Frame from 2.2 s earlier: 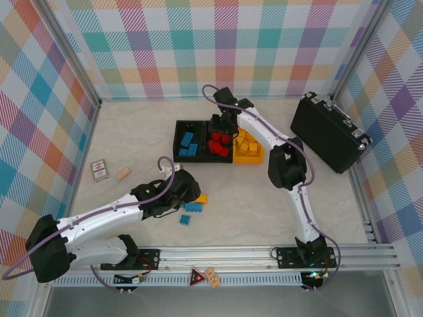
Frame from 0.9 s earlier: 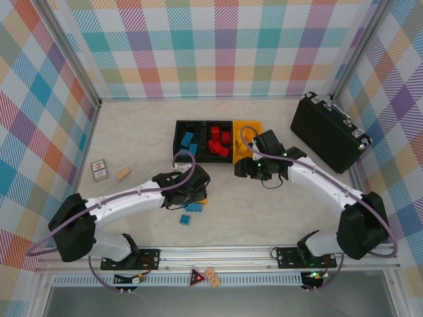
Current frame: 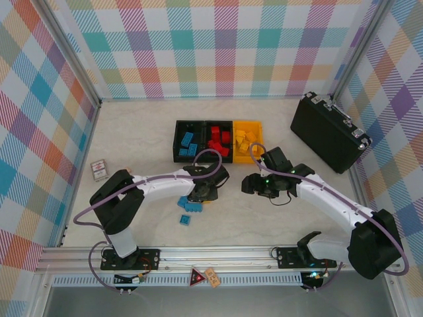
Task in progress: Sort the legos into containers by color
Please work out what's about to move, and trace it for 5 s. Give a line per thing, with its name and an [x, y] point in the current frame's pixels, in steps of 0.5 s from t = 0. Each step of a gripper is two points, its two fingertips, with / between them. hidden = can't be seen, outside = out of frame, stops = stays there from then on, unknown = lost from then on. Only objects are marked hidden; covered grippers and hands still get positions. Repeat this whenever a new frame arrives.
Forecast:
yellow lego brick: [206, 199] [219, 186] hidden hidden hidden [244, 145] stops
robot's left gripper: [201, 195]/[210, 194] [213, 181]/[222, 181] [235, 160]/[244, 159] [244, 140]/[253, 140] [239, 139]/[249, 138] [242, 138]/[253, 138] [234, 141]/[246, 141] [204, 167]/[217, 167] [180, 187]/[195, 187] [177, 197]/[190, 197] [178, 195]/[184, 195]
robot's right gripper: [244, 189]/[256, 192] [249, 189]/[261, 193] [259, 186]/[271, 192] [261, 189]/[273, 195] [261, 190]/[273, 196] [261, 190]/[273, 196] [259, 189]/[270, 195] [239, 190]/[250, 193] [228, 194]/[238, 195] stops

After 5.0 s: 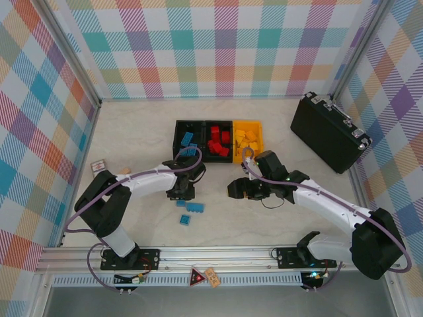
long blue lego brick: [181, 199] [185, 173] [188, 149] [191, 138] [194, 137] stops
long blue lego brick: [195, 207] [195, 207] [195, 207] [195, 207] [195, 207] [195, 207] [195, 207] [195, 207] [195, 207] [194, 194] [194, 172]
robot's left gripper: [177, 195]/[184, 195] [179, 173]/[186, 172] [183, 143]/[189, 142] [188, 134]/[194, 133] [188, 134]/[198, 132] [185, 138]/[196, 136] [184, 173]/[198, 172] [186, 195]/[205, 195] [188, 206]/[204, 206] [187, 195]/[202, 196] [181, 168]/[196, 165]
robot's right gripper: [227, 194]/[238, 194] [225, 189]/[235, 190] [222, 183]/[232, 184] [218, 166]/[230, 167] [219, 167]/[231, 167] [220, 169]/[232, 170] [225, 181]/[237, 181] [230, 195]/[243, 194] [231, 198]/[243, 197] [231, 197]/[243, 197] [221, 180]/[233, 180]

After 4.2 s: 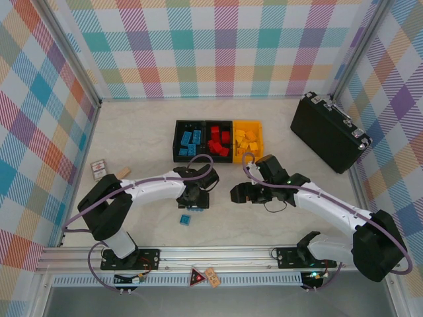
long blue lego brick: [195, 207] [194, 185] [193, 163] [192, 141] [192, 139] stops
robot's left gripper: [188, 204]/[202, 205] [185, 183]/[200, 182] [181, 159]/[195, 155] [182, 139]/[195, 135] [181, 133]/[194, 129] [179, 133]/[195, 128] [179, 145]/[195, 142] [180, 171]/[195, 169] [181, 198]/[197, 198] [177, 218]/[190, 219] [181, 214]/[188, 215]
robot's right gripper: [231, 198]/[243, 198] [228, 193]/[240, 193] [218, 173]/[230, 173] [217, 170]/[229, 171] [216, 166]/[229, 166] [216, 166]/[229, 166] [219, 171]/[232, 172] [222, 183]/[233, 182] [223, 198]/[233, 197] [223, 202]/[234, 200] [223, 202]/[234, 200]

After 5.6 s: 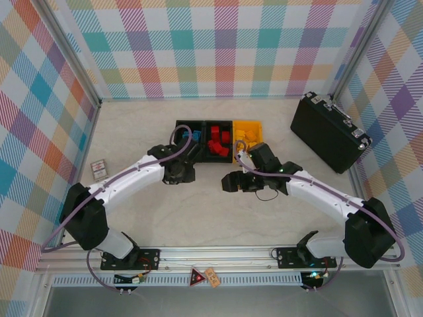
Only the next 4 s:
robot's left gripper: [180, 177]/[186, 176] [182, 150]/[188, 149] [186, 144]/[193, 143] [186, 142]/[197, 140] [182, 140]/[194, 138] [157, 153]/[180, 147] [120, 160]/[145, 151] [122, 169]/[144, 163] [130, 159]/[152, 155]
robot's right gripper: [222, 187]/[234, 186] [223, 183]/[235, 184] [224, 182]/[236, 183] [225, 182]/[237, 183] [230, 172]/[244, 173] [245, 152]/[266, 155] [281, 147]/[306, 153] [288, 158]/[312, 162] [284, 152]/[306, 154]

